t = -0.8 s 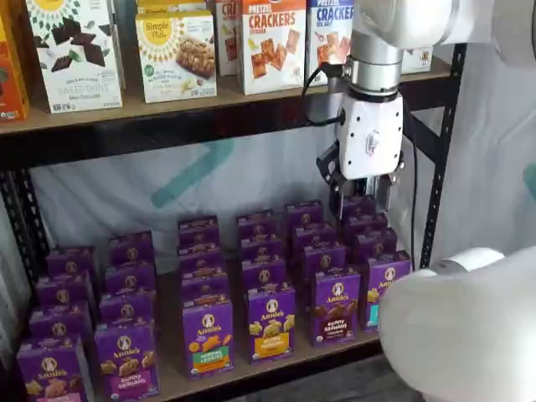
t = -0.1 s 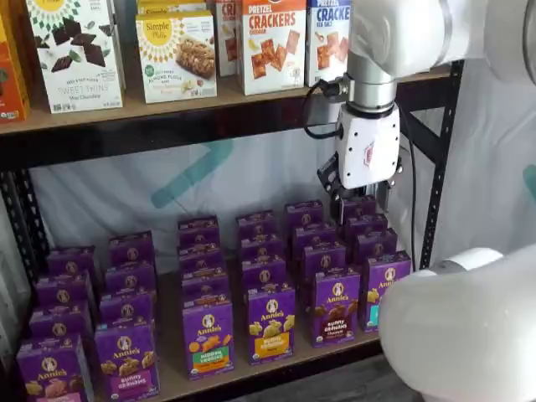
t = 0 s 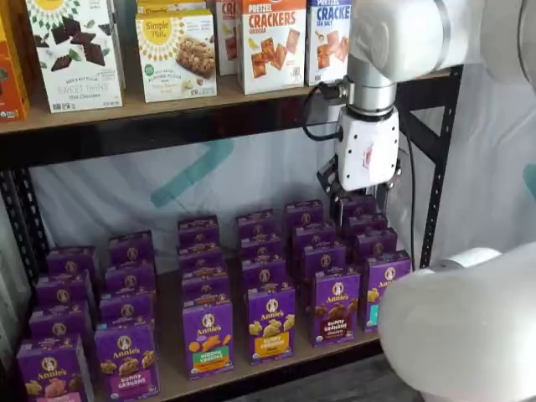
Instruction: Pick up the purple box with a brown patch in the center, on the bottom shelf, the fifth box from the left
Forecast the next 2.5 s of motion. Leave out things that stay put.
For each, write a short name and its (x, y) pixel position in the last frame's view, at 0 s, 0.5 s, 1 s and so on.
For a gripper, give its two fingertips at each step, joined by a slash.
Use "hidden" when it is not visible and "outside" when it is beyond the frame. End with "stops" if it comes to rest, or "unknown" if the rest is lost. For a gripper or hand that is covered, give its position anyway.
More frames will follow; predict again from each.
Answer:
robot gripper: (339, 228)/(384, 216) (337, 245)/(378, 234) (330, 265)/(369, 255) (325, 280)/(361, 271) (323, 285)/(359, 276) (323, 282)/(357, 274)

